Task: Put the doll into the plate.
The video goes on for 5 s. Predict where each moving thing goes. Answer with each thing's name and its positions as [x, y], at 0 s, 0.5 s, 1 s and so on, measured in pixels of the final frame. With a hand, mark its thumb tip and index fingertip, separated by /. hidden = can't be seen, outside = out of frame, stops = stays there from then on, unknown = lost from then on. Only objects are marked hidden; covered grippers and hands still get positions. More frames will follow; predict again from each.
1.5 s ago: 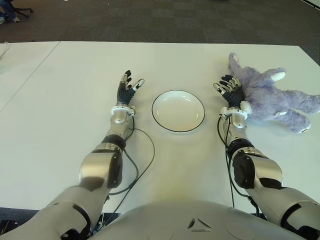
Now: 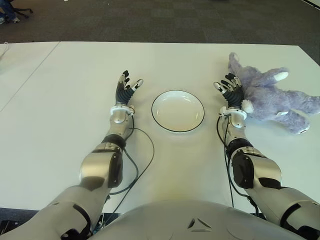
purple plush rabbit: [271, 95] [272, 95] [272, 96] [273, 96] [273, 96] [273, 96] [273, 96] [273, 96] [273, 96] [276, 94] [283, 90]
right robot hand: [214, 83]/[229, 74] [212, 80]/[229, 65] [210, 78]/[230, 56] [215, 80]/[235, 51] [225, 84]/[251, 51] [234, 85]/[269, 52] [249, 78]/[281, 45] [255, 75]/[286, 42] [255, 75]/[286, 42] [262, 80]/[292, 49] [286, 88]/[311, 66]

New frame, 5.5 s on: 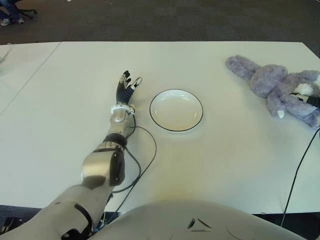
purple plush rabbit: [284, 89] [284, 88] [285, 88] [284, 88] [274, 84] [258, 82] [245, 79] [239, 80] [233, 81] [226, 83] [223, 83]
right robot hand: [290, 94]/[319, 71] [291, 94]/[319, 67] [293, 94]/[319, 66] [289, 97]/[314, 71] [273, 101]/[293, 79] [254, 94]/[274, 76] [252, 86]/[262, 73] [251, 88]/[259, 73] [250, 89]/[256, 73] [247, 85]/[251, 67] [255, 73]/[260, 55]

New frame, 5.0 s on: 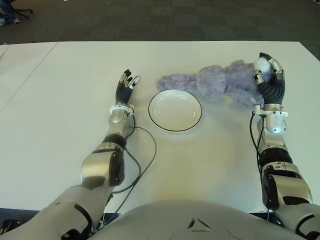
purple plush rabbit: [223, 83] [225, 88] [225, 89] [225, 89] [225, 89] [225, 89] [225, 91] [225, 93] [226, 94] [238, 86] [240, 82]
right robot hand: [255, 73]/[260, 55] [275, 58]/[281, 35] [282, 52]/[286, 29] [283, 52]/[286, 30] [273, 50]/[271, 35] [255, 77]/[249, 53] [245, 94]/[238, 72] [242, 101]/[234, 79] [240, 107]/[235, 85] [246, 101]/[254, 77] [242, 95]/[256, 76]

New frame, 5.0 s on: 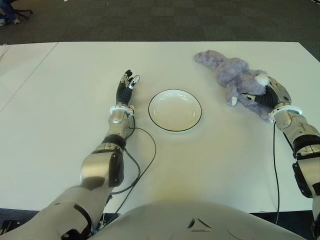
purple plush rabbit: [240, 82] [239, 80] [239, 79] [239, 79] [228, 68] [222, 51] [216, 35] [199, 49] [185, 71] [171, 90] [166, 95]
right robot hand: [242, 95]/[256, 76] [241, 94]/[255, 74] [241, 94]/[254, 74] [241, 92]/[254, 71] [234, 81]/[249, 53] [234, 68]/[255, 33] [233, 60]/[262, 15] [225, 74]/[247, 27] [212, 92]/[226, 51] [196, 107]/[201, 74] [191, 112]/[196, 82]

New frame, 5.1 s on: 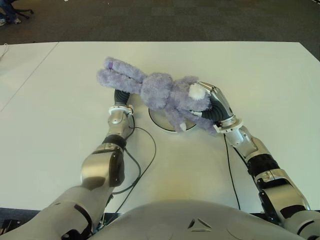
purple plush rabbit: [166, 95] [165, 96] [166, 96] [166, 97] [167, 97] [168, 97] [170, 97] [174, 97] stops
right robot hand: [190, 112]/[196, 83] [188, 113]/[194, 85] [188, 113]/[195, 85] [187, 113]/[196, 85] [188, 112]/[197, 85] [191, 110]/[197, 83] [194, 108]/[197, 81] [201, 109]/[196, 78] [208, 111]/[197, 74] [213, 109]/[197, 63] [218, 107]/[198, 61]

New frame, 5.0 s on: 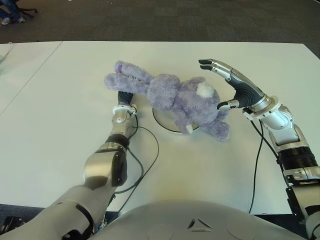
right robot hand: [218, 107]/[198, 61] [231, 95]/[219, 51] [256, 66]/[254, 20] [267, 56]/[273, 21] [258, 60]/[268, 43] [229, 76]/[239, 65] [218, 81]/[231, 71] [218, 84]/[231, 73] [223, 84]/[231, 76] stops

